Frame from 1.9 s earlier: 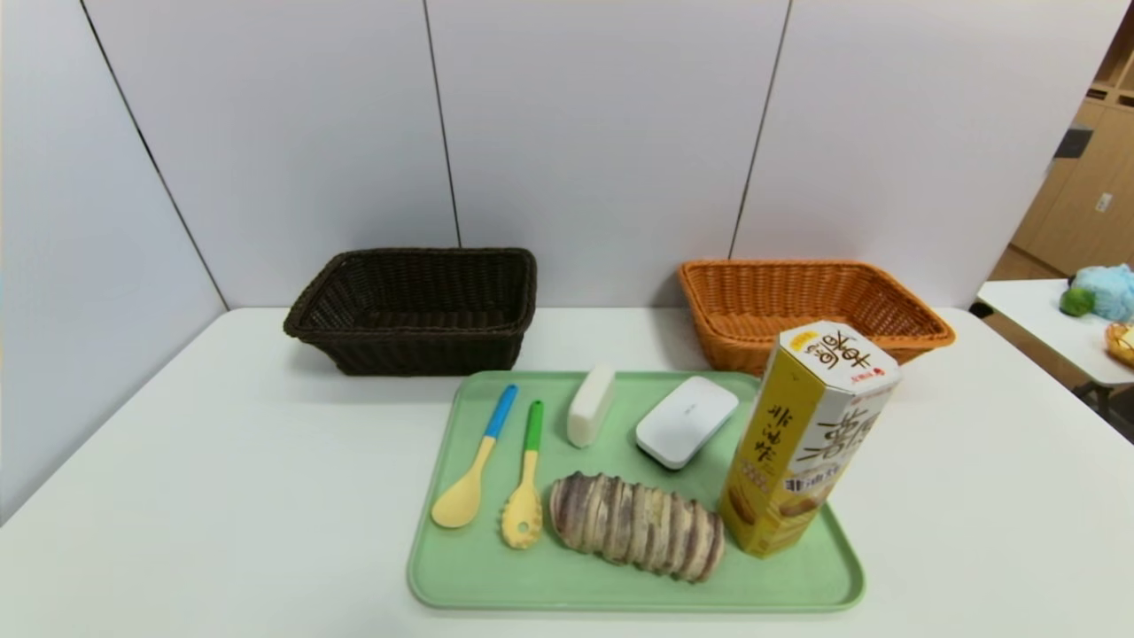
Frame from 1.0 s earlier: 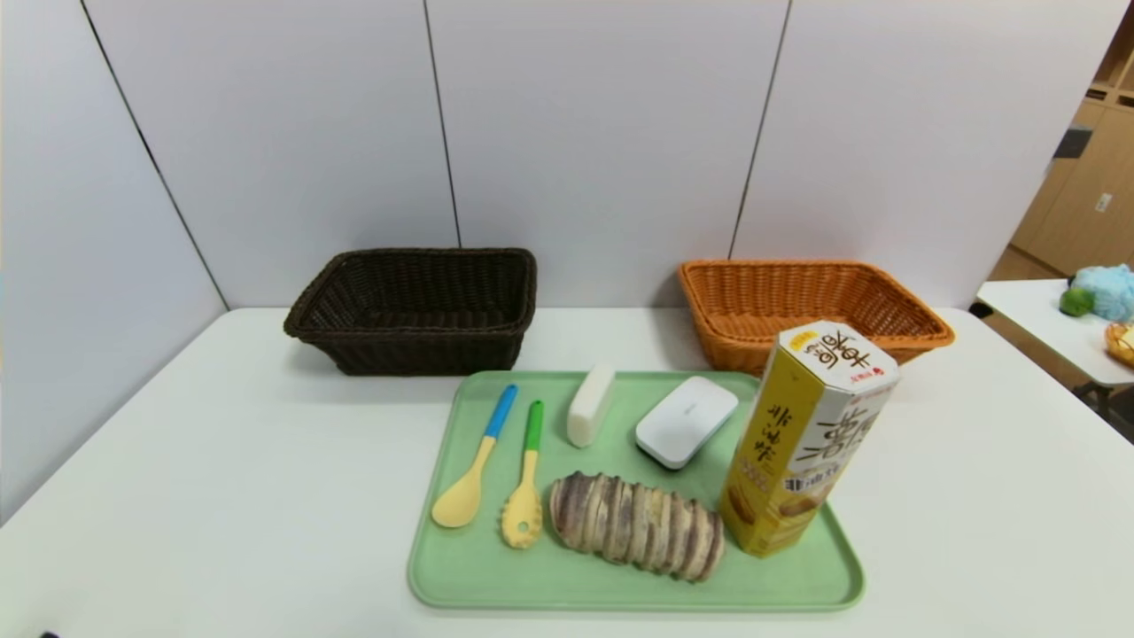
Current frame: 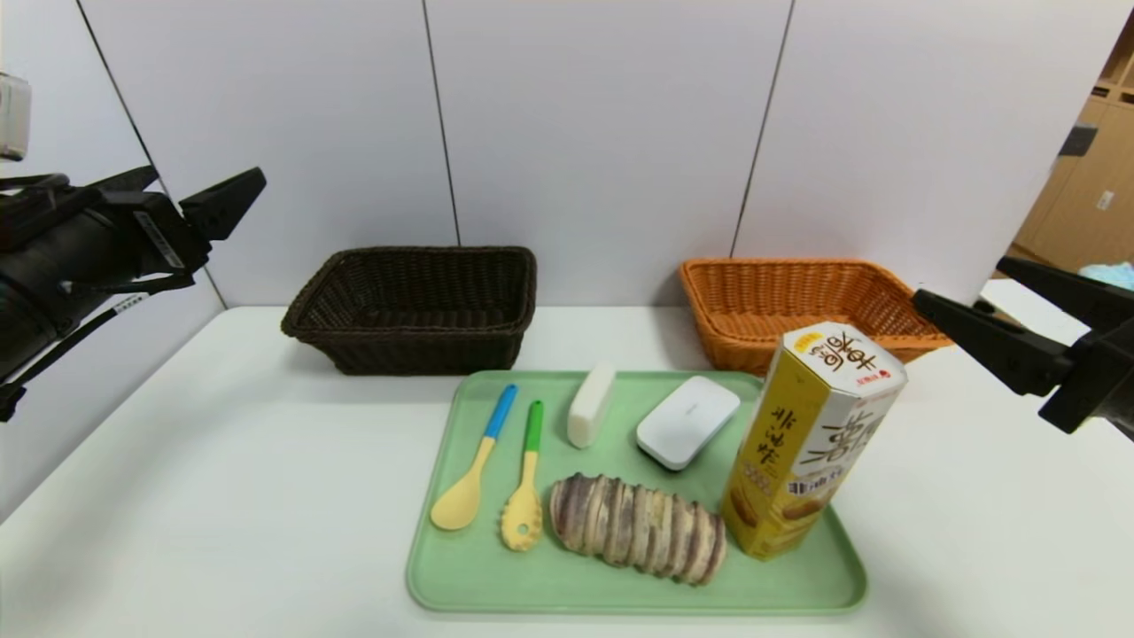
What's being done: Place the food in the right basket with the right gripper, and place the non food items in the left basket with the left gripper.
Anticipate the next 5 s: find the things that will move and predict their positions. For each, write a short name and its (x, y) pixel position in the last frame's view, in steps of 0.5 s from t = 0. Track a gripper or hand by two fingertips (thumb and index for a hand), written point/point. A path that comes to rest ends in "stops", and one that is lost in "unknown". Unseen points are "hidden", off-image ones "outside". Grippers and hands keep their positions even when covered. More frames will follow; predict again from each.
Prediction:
yellow hexagonal chip box: (804, 438) (804, 438) (804, 438) (804, 438) (804, 438) (804, 438) (804, 438) (807, 437) (804, 435) (819, 407) (863, 320)
human hand: outside outside outside outside outside outside outside outside (1111, 287)/(1074, 275) (1086, 314)/(1056, 305) outside
robot's left gripper: (146, 180)/(248, 181) (153, 193)/(255, 192) (159, 203)/(261, 203) (155, 221)/(258, 223) (151, 234)/(255, 236) (154, 236)/(257, 238) (159, 235)/(262, 238) (155, 236)/(259, 238) (156, 241)/(259, 243) stops
robot's right gripper: (939, 299)/(1024, 267) (1028, 465)/(1056, 396) outside/(1047, 587) outside/(1052, 551) (985, 636)/(1018, 521) (856, 526)/(888, 434) (804, 492)/(842, 414) (780, 468)/(827, 403) (758, 452)/(801, 401) (769, 442)/(793, 412) (862, 268)/(891, 257)

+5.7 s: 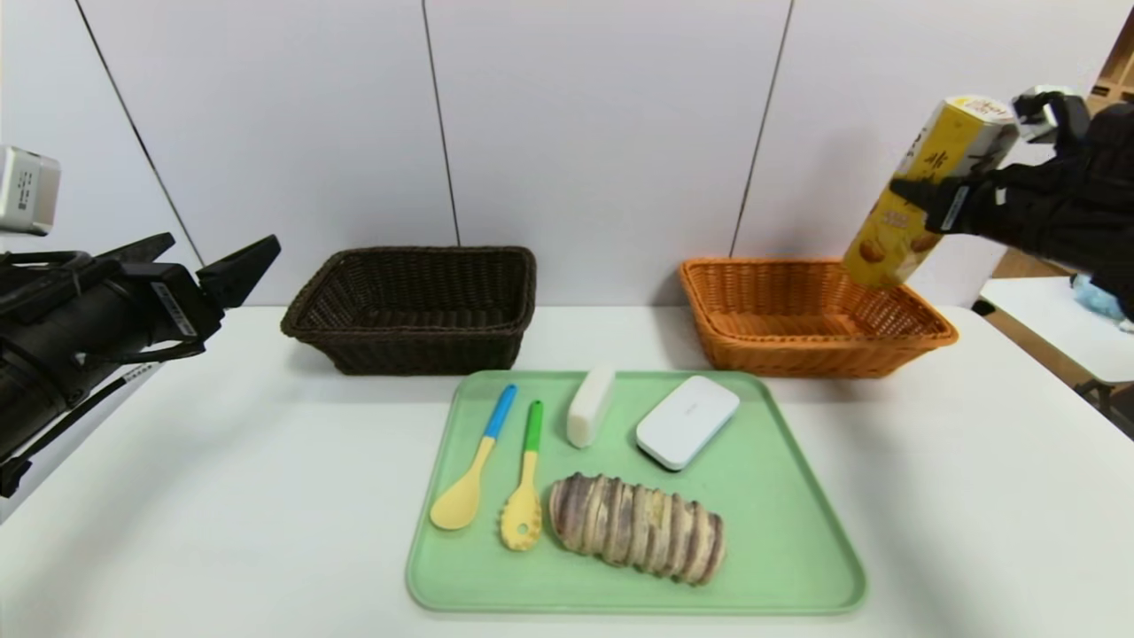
yellow hexagonal chip box: (928, 191) (870, 234) (867, 240) (871, 239) (881, 229) (885, 232) (884, 236) (878, 246) (873, 256) stops
robot's left gripper: (165, 249)/(265, 250) (173, 255)/(272, 255) (179, 253)/(276, 253) (182, 255)/(279, 256) stops
robot's right gripper: (915, 181)/(952, 179) (856, 228)/(888, 227) (853, 243)/(884, 242) (862, 228)/(895, 227) (867, 225)/(901, 225) (874, 218)/(910, 217) (863, 222)/(916, 221) (866, 218)/(933, 215) (901, 283)/(982, 281) (840, 307)/(917, 286) (716, 477)/(763, 398)

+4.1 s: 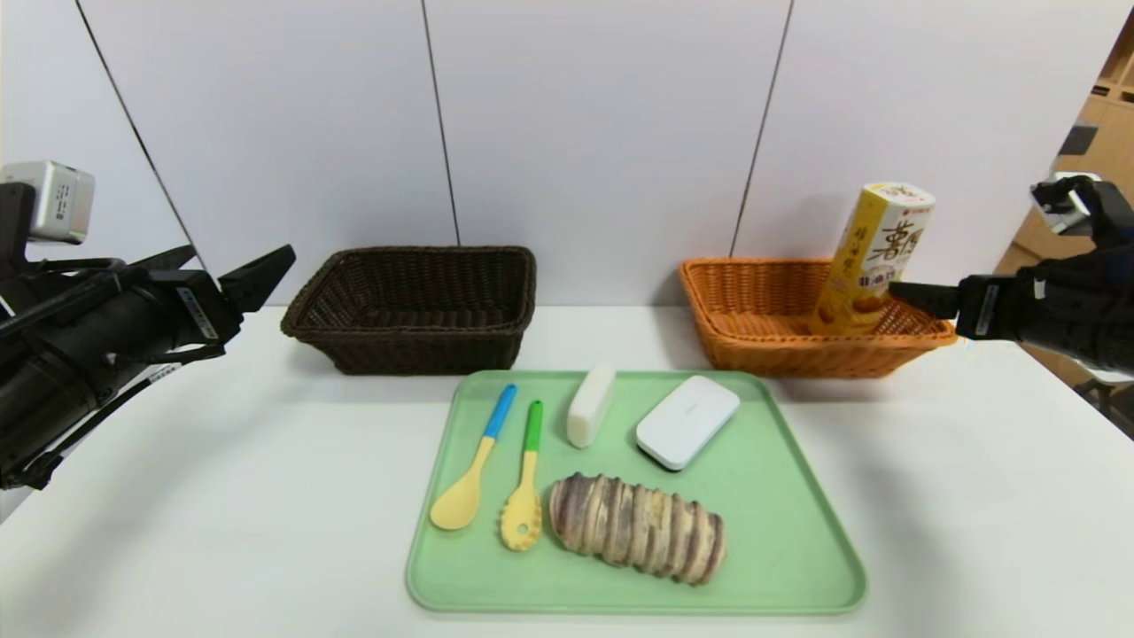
striped bread loaf: (636, 526) (636, 526) (636, 526) (636, 526) (636, 526) (636, 526) (639, 523) (654, 499) (699, 408) (743, 317) (769, 257)
robot's right gripper: (903, 291)/(987, 288) (805, 344)/(874, 308) (695, 499)/(739, 415) (650, 553)/(682, 458) (601, 557)/(637, 468) (601, 568)/(637, 482) (619, 548)/(637, 502) (635, 501)/(638, 493) (670, 311)/(675, 306) (751, 235)/(758, 234) (774, 249)/(780, 248)

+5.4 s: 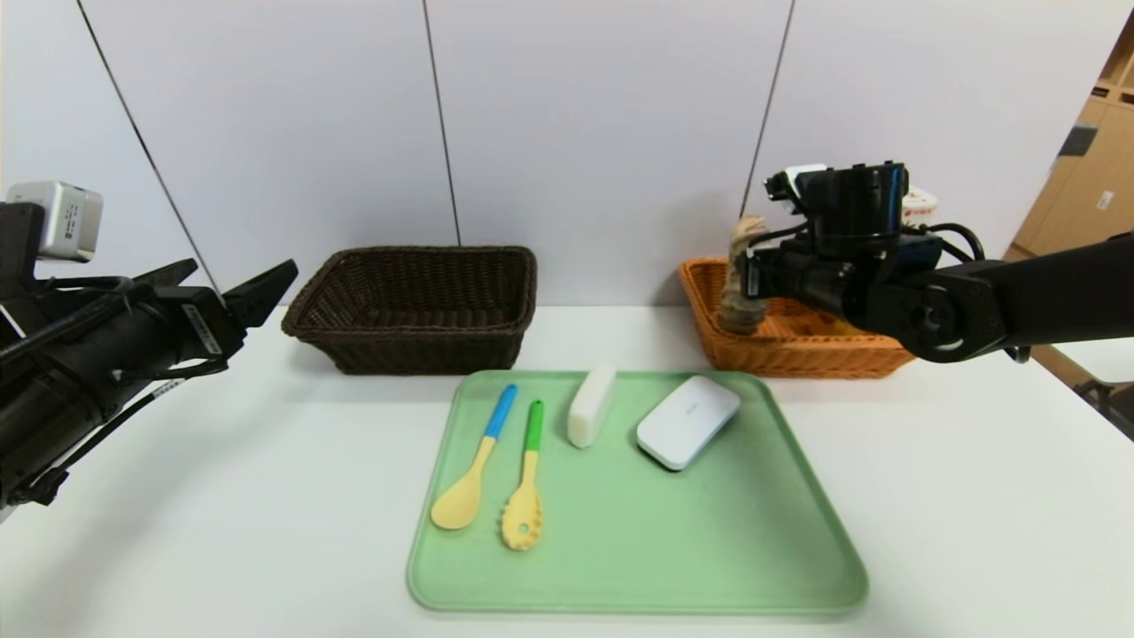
striped bread loaf: (746, 276) (764, 291) (765, 292) (762, 292) (756, 292) hidden hidden hidden hidden hidden hidden
flat white case: (687, 422) (687, 422) (687, 422) (687, 422) (687, 422) (687, 422) (688, 422) (695, 426) (675, 407) (620, 353) (531, 241)
robot's right gripper: (751, 262)/(791, 257) (740, 259)/(803, 251) (712, 203)/(796, 207) (690, 287)/(785, 320) (670, 352)/(761, 390) (661, 390)/(746, 428) (661, 394)/(742, 431) (670, 399)/(730, 427) (681, 403)/(727, 424) (583, 318)/(636, 328) (493, 214)/(548, 214)

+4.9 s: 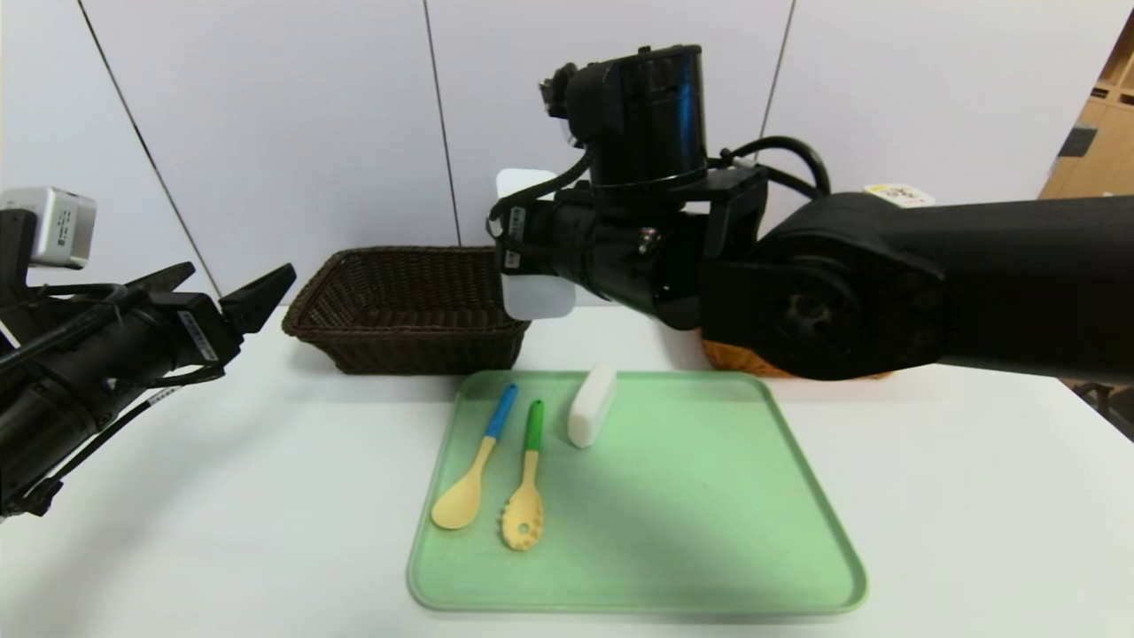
flat white case: (535, 245) (504, 220) (495, 227) (502, 251) (493, 268) (482, 295) stops
robot's left gripper: (187, 278)/(282, 278) (191, 294)/(285, 293) (192, 303)/(286, 303) (196, 306)/(289, 306) (199, 312)/(292, 312) (199, 314)/(292, 314) (197, 308)/(290, 308) (194, 301)/(287, 299) (207, 294)/(298, 294) (358, 298)/(443, 312) (458, 371)/(537, 397)
robot's right gripper: (502, 222)/(558, 223) (469, 204)/(520, 198) (477, 223)/(522, 213) (485, 239)/(528, 228) (482, 252)/(524, 240) (472, 251)/(533, 234) (533, 171)/(607, 155) (768, 66)/(878, 40) (1127, 260)/outside outside outside

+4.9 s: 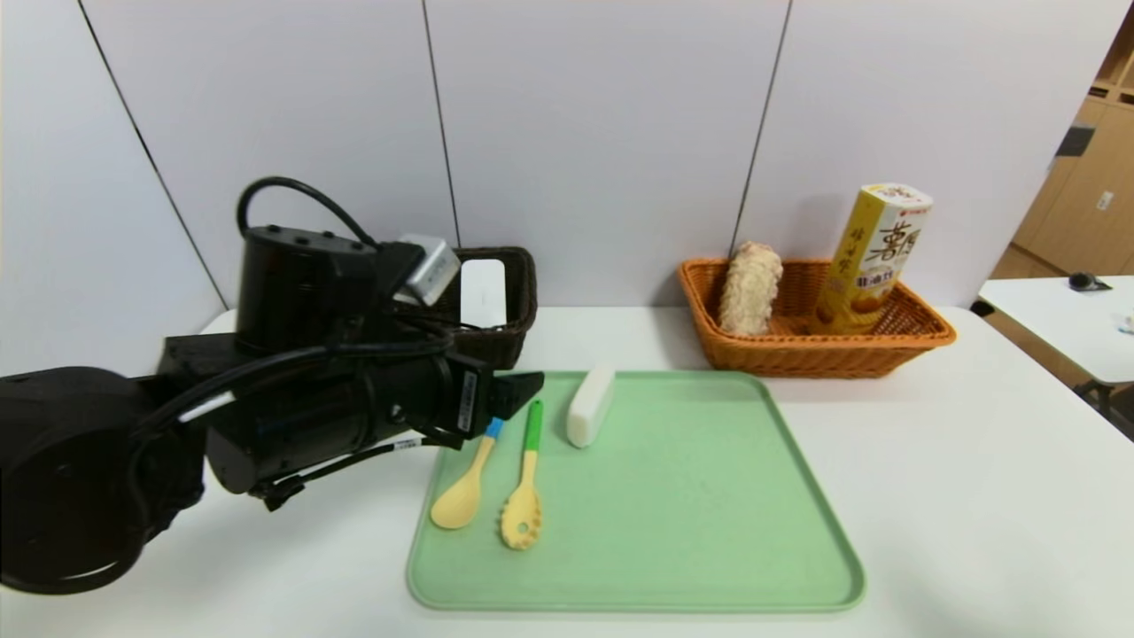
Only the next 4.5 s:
robot's left gripper: (453, 354)/(534, 379) (474, 405)/(545, 427) (469, 409)/(540, 425) (452, 390)/(527, 407) (420, 405)/(495, 433) (440, 411)/(515, 438) (454, 417)/(528, 443) (449, 420)/(522, 445) (446, 417)/(518, 441) (474, 400)/(550, 423)

